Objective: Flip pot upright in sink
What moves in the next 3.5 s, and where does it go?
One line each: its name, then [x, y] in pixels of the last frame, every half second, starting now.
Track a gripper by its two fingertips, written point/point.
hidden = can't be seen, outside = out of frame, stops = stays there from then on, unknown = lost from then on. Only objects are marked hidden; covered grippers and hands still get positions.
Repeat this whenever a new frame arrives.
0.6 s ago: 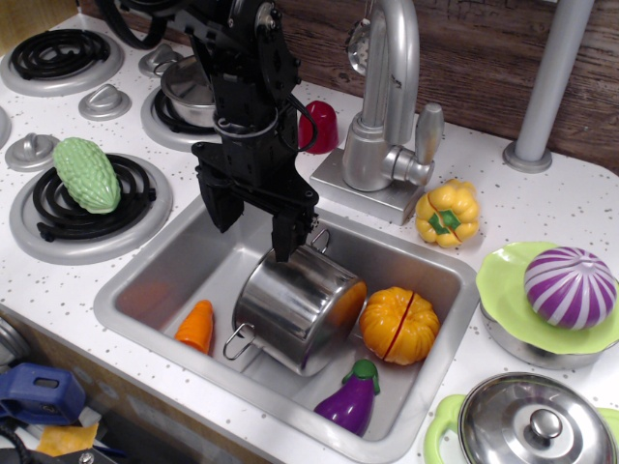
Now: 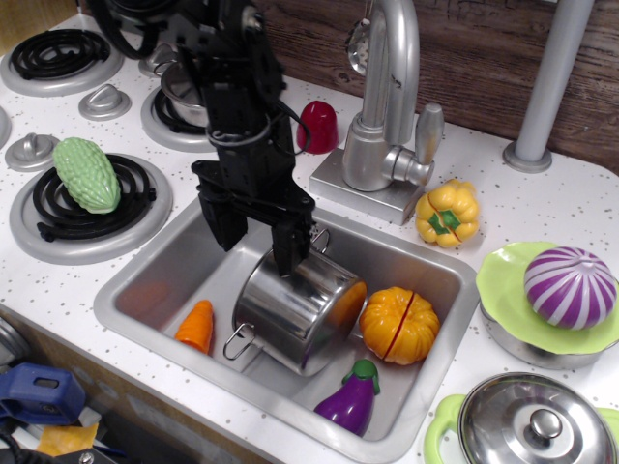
steel pot with wire handles: [298, 306] [298, 306] [298, 306] [298, 307] [297, 308] [299, 310] [283, 306] [236, 279]
black robot gripper: [228, 248]/[285, 274] [236, 256]/[290, 272] [244, 263]/[295, 271] [253, 277]/[296, 279] [261, 292]/[297, 288] [286, 297]/[297, 290] [283, 291]/[292, 288] [254, 280]/[264, 282]

